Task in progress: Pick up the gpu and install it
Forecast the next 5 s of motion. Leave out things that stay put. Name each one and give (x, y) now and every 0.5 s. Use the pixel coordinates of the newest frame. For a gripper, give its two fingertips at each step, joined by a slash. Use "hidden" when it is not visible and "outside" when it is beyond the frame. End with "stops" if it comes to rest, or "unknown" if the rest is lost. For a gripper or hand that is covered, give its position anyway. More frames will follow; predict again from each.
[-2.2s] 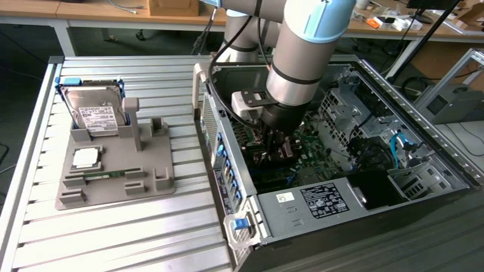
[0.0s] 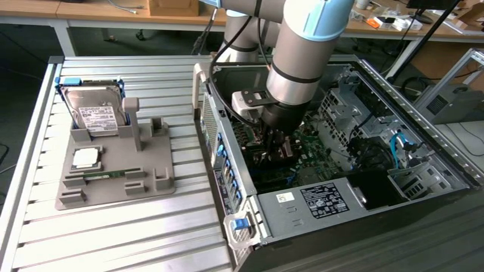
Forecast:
gripper: (263, 156)/(266, 163) (263, 156)/(266, 162) (263, 156)/(266, 163) (263, 157)/(266, 163) (263, 157)/(266, 163) (263, 157)/(266, 164) (262, 154)/(267, 166) (263, 153)/(268, 165) (265, 146)/(270, 158) (268, 139)/(272, 147) (270, 143)/(271, 143)

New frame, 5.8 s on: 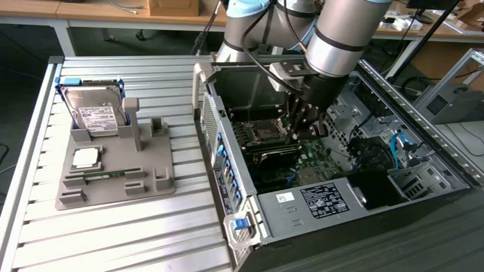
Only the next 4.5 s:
gripper: (290, 141)/(290, 142) (293, 141)/(294, 141) (292, 141)/(292, 141) (279, 144)/(279, 144) (266, 148)/(266, 148) (262, 151)/(262, 152) (261, 153)/(261, 153) (259, 154)/(259, 154) (257, 155)/(257, 155) (256, 157)/(256, 157)

